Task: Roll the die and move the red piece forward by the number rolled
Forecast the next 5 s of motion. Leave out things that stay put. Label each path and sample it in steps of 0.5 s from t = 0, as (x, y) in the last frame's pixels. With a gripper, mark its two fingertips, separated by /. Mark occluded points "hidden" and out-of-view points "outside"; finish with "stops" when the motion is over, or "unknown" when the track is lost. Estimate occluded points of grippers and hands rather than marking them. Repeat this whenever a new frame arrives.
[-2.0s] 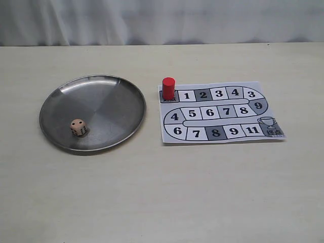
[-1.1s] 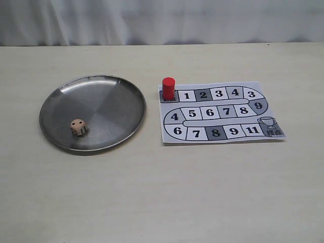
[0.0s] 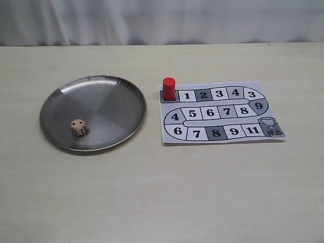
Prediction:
wooden die: (78, 127) (78, 127) (78, 127) (87, 121) (119, 81) (157, 73) (187, 104) (201, 116) (224, 118) (231, 115) (231, 115)
robot's right gripper: outside (226, 143)/(229, 142) (91, 118)/(120, 106) (59, 134)/(85, 117) (80, 123)/(93, 113) (169, 67)/(183, 61) (175, 101)/(188, 94) (164, 104)/(195, 90) (163, 85)/(196, 71) (175, 64)/(210, 45) (185, 65)/(220, 51)

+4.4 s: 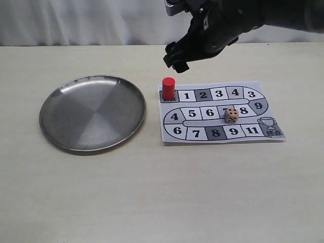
red cylindrical game piece: (169, 89) (169, 89) (169, 89) (169, 89) (169, 89) (169, 89) (169, 89) (169, 89) (169, 89) (172, 88) (180, 85)
robot's right gripper: (173, 65)/(208, 46) (185, 61)/(221, 47) (188, 84)/(221, 71) (261, 117)/(263, 117) (246, 125)/(248, 124) (243, 122)/(245, 122) (190, 81)/(206, 75) (164, 84)/(188, 73) (163, 90)/(175, 85) (162, 84)/(175, 79) (180, 49)/(194, 45)

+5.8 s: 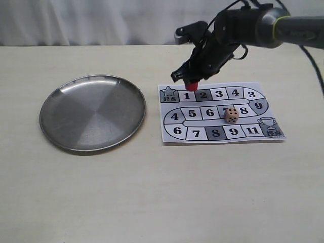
red cylindrical game piece: (192, 81) (208, 51) (209, 82) (223, 63) (228, 71) (237, 50) (241, 48) (238, 74) (237, 87) stops
robot's right gripper: (185, 84)/(198, 79) (200, 52)/(214, 48) (198, 93)/(211, 89) (217, 68)/(232, 64) (214, 92)/(227, 88) (220, 69)/(234, 64) (236, 55)/(252, 51) (229, 91)/(243, 88) (227, 93)/(246, 89) (246, 26)/(251, 26) outside

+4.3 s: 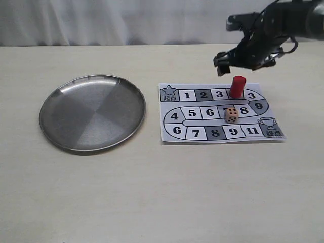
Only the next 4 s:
robot's right gripper: (221, 72)/(252, 67) outside (319, 34)/(323, 34) outside outside stops

